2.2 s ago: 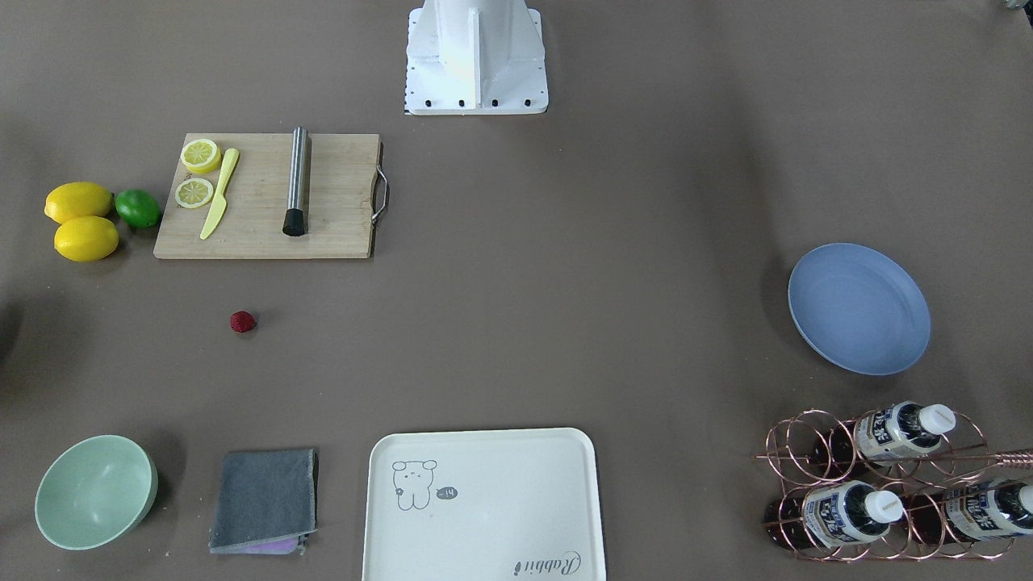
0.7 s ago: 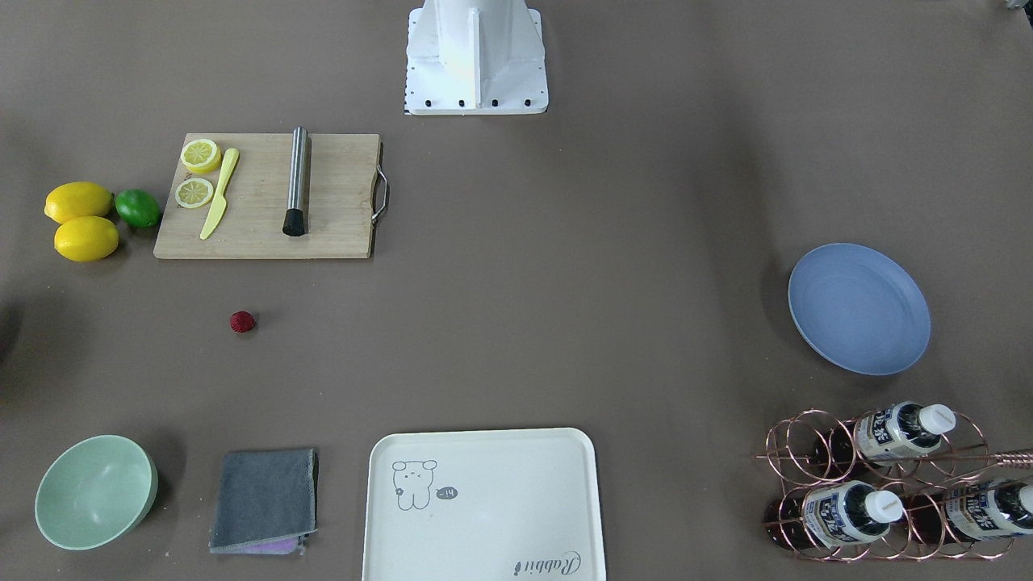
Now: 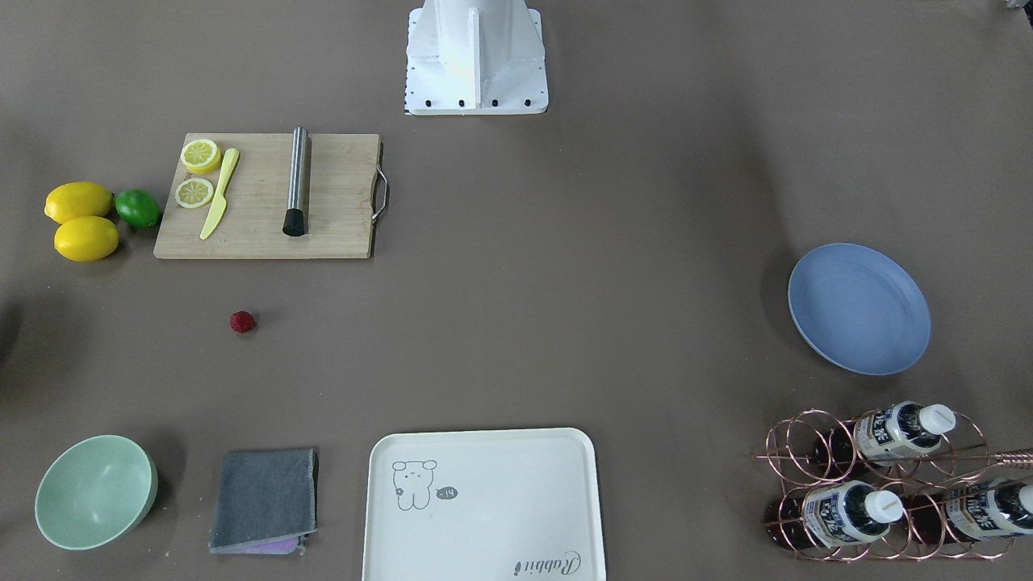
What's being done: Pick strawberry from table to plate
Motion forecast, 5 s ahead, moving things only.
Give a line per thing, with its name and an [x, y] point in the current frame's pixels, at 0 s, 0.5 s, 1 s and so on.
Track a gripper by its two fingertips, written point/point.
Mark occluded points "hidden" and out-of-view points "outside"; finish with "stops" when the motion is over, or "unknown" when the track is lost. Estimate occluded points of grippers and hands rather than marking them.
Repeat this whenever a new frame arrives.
blue plate: [859, 308] [859, 308] [859, 308] [859, 308] [859, 308] [859, 308] [854, 307] [776, 312] [680, 318] [585, 323] [515, 307]
robot's left gripper: outside outside [1024, 301]/[968, 290] [966, 325]/[914, 315] [952, 326]/[909, 317] [933, 323]/[895, 314] [913, 320]/[900, 317] [890, 317]/[888, 316] [806, 321]/[803, 321] [647, 321]/[645, 321] [568, 301]/[566, 301]
robot's right gripper: outside outside [42, 262]/outside [108, 270]/[31, 285] [116, 273]/[39, 289] stops

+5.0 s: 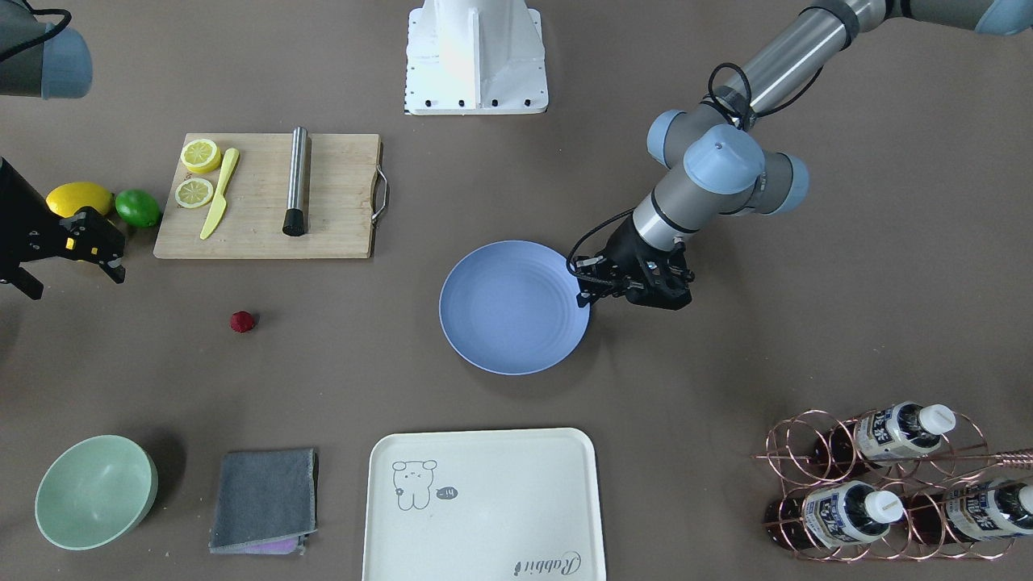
blue plate: [515, 307] [497, 299] stops
red strawberry: [242, 321] [242, 321] [242, 321] [242, 321] [242, 321] [242, 321] [242, 321] [242, 321] [243, 321] [254, 319] [342, 313]
robot's left gripper: [568, 301]/[566, 301] [563, 298]/[549, 296] [653, 308]/[606, 300] [848, 286]/[800, 273] [1031, 260]/[977, 246] outside outside stops
robot's right gripper: [120, 279]/[43, 293] [121, 281]/[46, 295] [140, 281]/[66, 295] [183, 283]/[111, 295] [226, 290]/[157, 302] [251, 308]/[188, 318] [269, 319]/[213, 326] [270, 319]/[222, 324] [267, 321]/[226, 326] [265, 321]/[243, 323] [325, 305]/[304, 306]

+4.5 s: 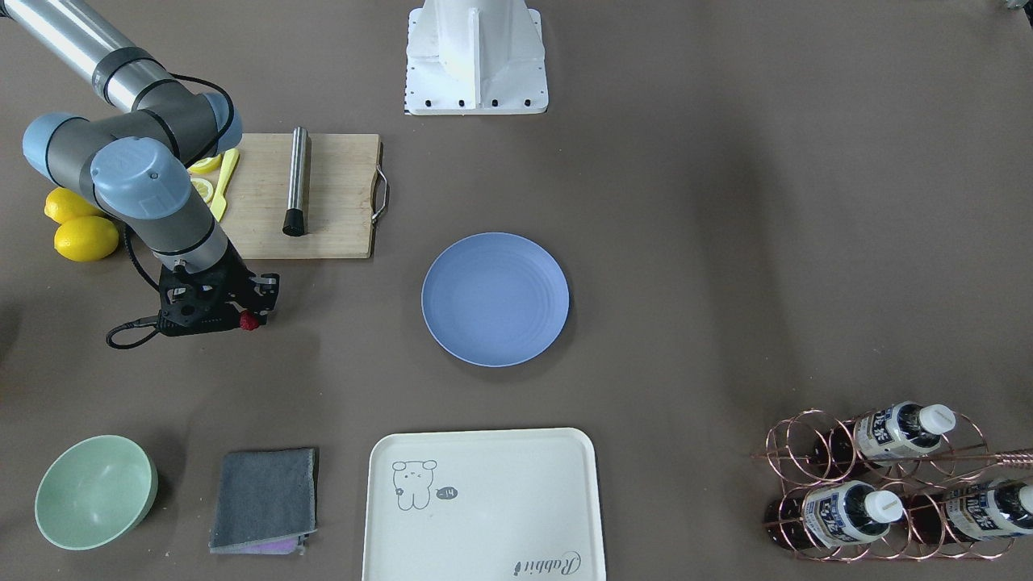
red strawberry: [247, 320] [335, 314] [423, 308] [484, 303] stops
robot's right gripper: [263, 322]/[241, 324] [317, 306]/[296, 308] [439, 300]/[418, 300] [505, 311]/[484, 309] [507, 301]/[487, 300] [502, 304]/[481, 303] [515, 308]/[458, 306] [430, 318]/[363, 318] [167, 330]/[83, 340] outside outside

